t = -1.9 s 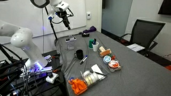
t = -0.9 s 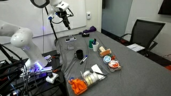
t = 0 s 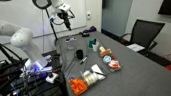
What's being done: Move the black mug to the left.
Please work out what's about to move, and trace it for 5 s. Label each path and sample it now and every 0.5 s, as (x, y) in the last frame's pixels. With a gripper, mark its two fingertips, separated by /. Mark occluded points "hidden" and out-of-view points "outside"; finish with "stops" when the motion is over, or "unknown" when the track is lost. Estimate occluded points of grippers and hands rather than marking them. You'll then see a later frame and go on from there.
gripper: (71, 30)/(70, 25) (72, 36)/(71, 31) (72, 41)/(71, 36) (73, 41)/(71, 37) (74, 45)/(73, 41) (76, 51)/(75, 47) (76, 54)/(75, 51) (77, 56)/(75, 53) stops

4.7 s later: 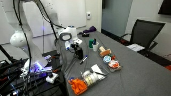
black mug: (79, 54) (79, 54) (79, 54) (79, 54) (79, 54) (79, 51) (80, 48) (80, 46) (80, 45) (81, 44) (82, 43)
gripper: (78, 57)/(76, 53) (77, 57)/(75, 53) (77, 57)/(75, 53) (76, 59)/(76, 56) (76, 58)/(76, 57) (76, 57)/(76, 56) (77, 52)/(77, 52) (78, 50)/(77, 49) (77, 50)/(77, 49) (78, 49)/(77, 48) (80, 46)/(79, 46)

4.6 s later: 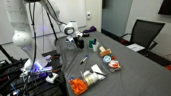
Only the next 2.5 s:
gripper: (78, 48)/(78, 48) (80, 46)/(80, 46) (81, 45)/(80, 45) (81, 46)/(81, 46) (84, 47)/(81, 46) (85, 45)/(80, 44)

